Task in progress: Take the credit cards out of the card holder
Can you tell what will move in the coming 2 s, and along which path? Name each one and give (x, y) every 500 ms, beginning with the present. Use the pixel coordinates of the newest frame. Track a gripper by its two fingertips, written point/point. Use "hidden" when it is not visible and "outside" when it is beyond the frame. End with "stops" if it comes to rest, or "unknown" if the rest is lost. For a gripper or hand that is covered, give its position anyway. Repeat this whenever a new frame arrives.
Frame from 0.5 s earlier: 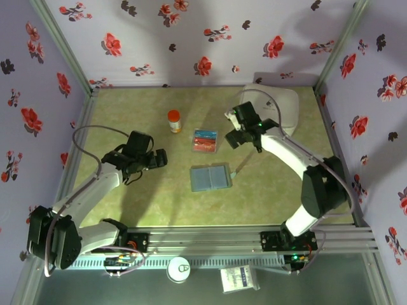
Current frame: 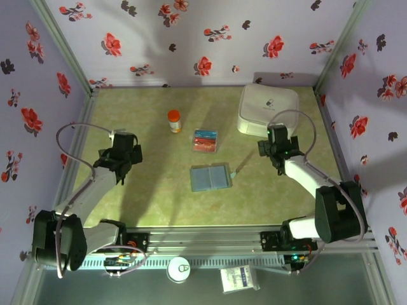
robot's left gripper: (106, 151)/(131, 147) (103, 146)/(126, 142) (108, 143)/(131, 140) (109, 140)/(132, 137) (109, 140)/(132, 137)
robot's right gripper: (267, 142)/(290, 139) (277, 140)/(300, 143) (275, 135)/(297, 138) stops

